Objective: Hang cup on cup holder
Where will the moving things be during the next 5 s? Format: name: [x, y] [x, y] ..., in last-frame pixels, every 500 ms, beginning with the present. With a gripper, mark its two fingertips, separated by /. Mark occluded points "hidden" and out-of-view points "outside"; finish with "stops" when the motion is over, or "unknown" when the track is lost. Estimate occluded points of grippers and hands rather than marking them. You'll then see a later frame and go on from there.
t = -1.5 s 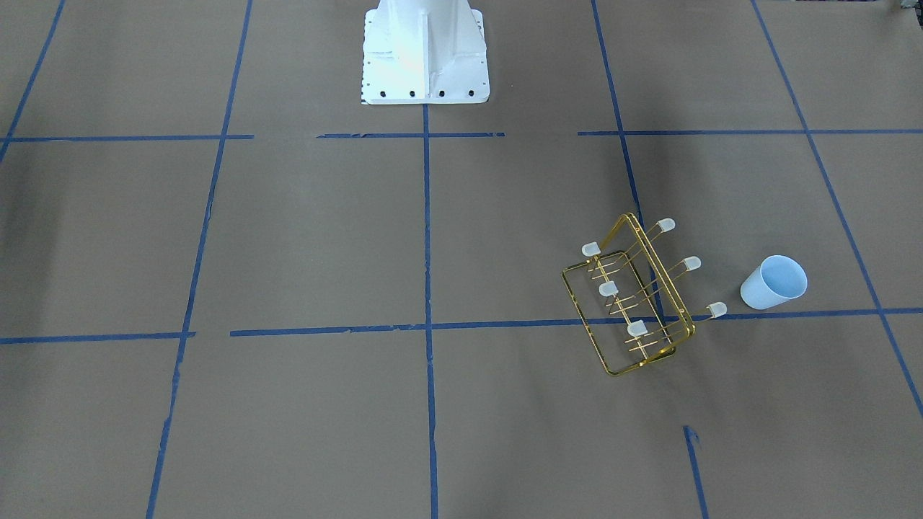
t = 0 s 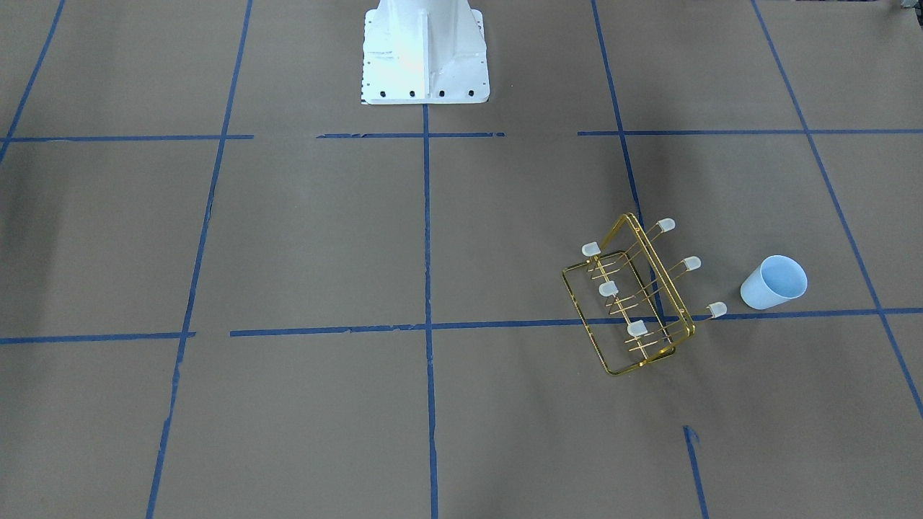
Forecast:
robot's left gripper: outside outside outside outside outside/[909, 218] outside/[869, 210] [881, 205]/[824, 200] [869, 198]/[814, 196] [850, 198]/[797, 196] [833, 201]/[782, 202] [798, 201]/[750, 201]

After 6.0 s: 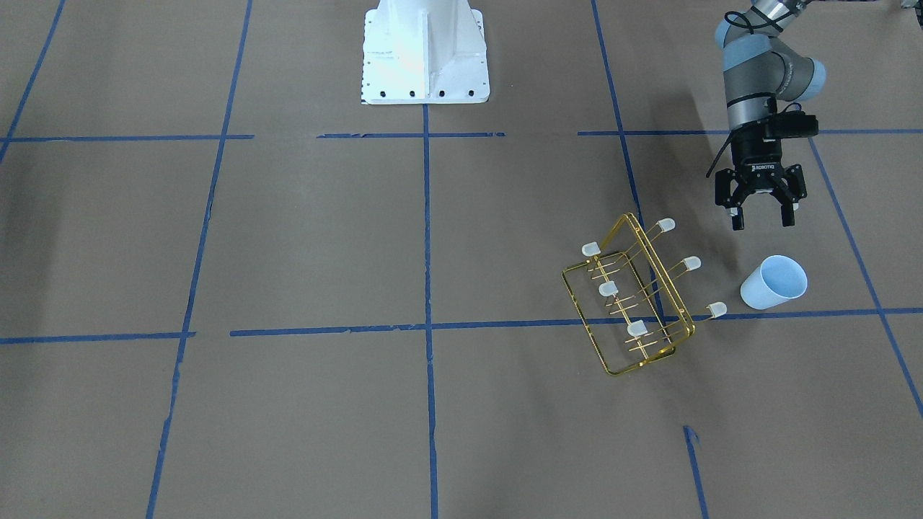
light blue cup: [773, 283] [773, 283] [773, 283] [773, 283] [773, 283] [773, 283] [774, 283] [775, 282] [780, 275] [786, 262] [793, 240]
robot's left gripper: [788, 226]/[741, 230] [790, 246]/[743, 252] [799, 270]/[753, 279] [798, 283]/[752, 294] [797, 288]/[751, 299] [794, 289]/[749, 300] [791, 290]/[746, 301] [783, 294]/[746, 302] [779, 295]/[747, 302] [804, 275]/[762, 280] [820, 245]/[773, 248]

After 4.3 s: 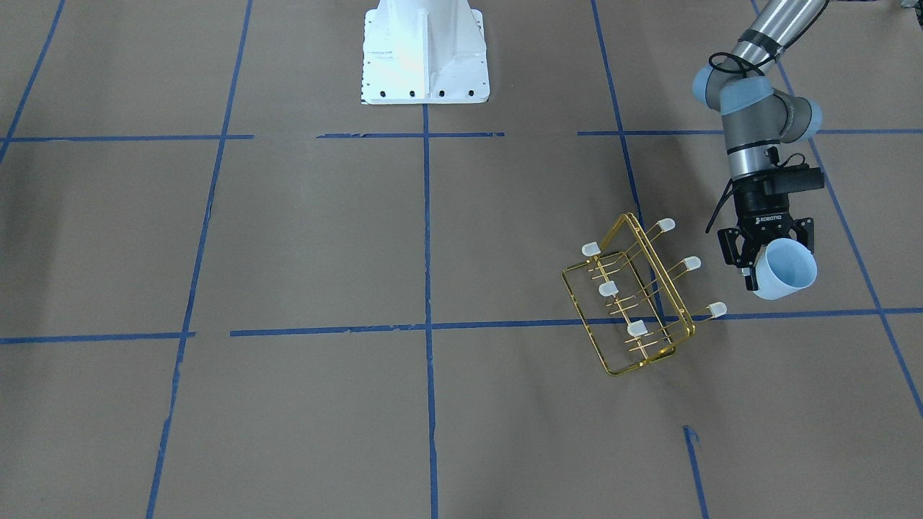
light blue cup: [783, 270] [791, 247] [798, 225] [805, 205] [810, 189] [816, 172] [803, 164] [781, 159] [759, 155] [737, 161] [722, 171]
robot's left gripper: [794, 286]/[756, 291] [813, 253]/[767, 257] [830, 237]/[781, 241] [845, 227]/[799, 235] [869, 206]/[838, 222] [854, 174]/[847, 192] [824, 161]/[829, 178] [800, 151]/[814, 166] [770, 150]/[791, 163] [749, 156]/[770, 169] [723, 167]/[744, 180]

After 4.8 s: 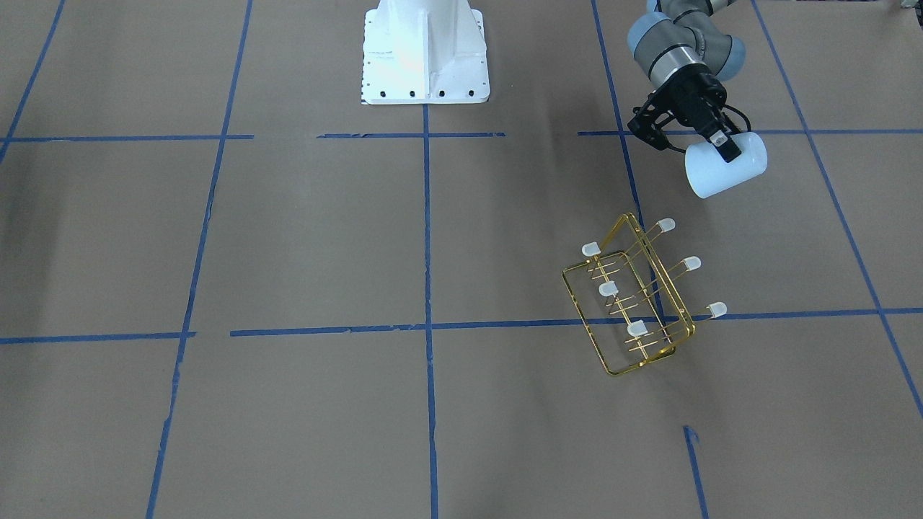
light blue cup: [725, 164] [719, 178] [714, 192] [709, 205] [697, 214] [686, 222] [677, 227] [669, 233] [661, 239] stops
robot's left gripper: [736, 161]/[757, 174] [720, 173]/[741, 186] [724, 193]/[744, 204] [719, 203]/[739, 214] [706, 213]/[728, 222] [694, 222]/[716, 230] [685, 228]/[708, 235] [679, 230]/[704, 238] [675, 226]/[705, 237] [718, 199]/[737, 217] [764, 172]/[754, 198]

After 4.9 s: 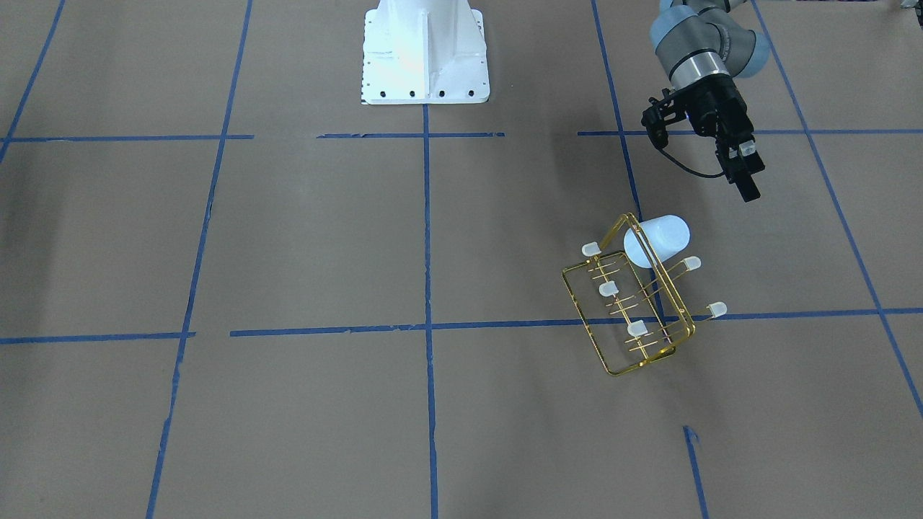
robot's left gripper: [757, 175]/[754, 200] [785, 181]/[746, 204] [794, 209]/[736, 217] [762, 226]/[703, 214] [761, 223]/[706, 202] [847, 228]/[788, 212] [877, 216]/[824, 207] outside/[884, 207] outside outside outside

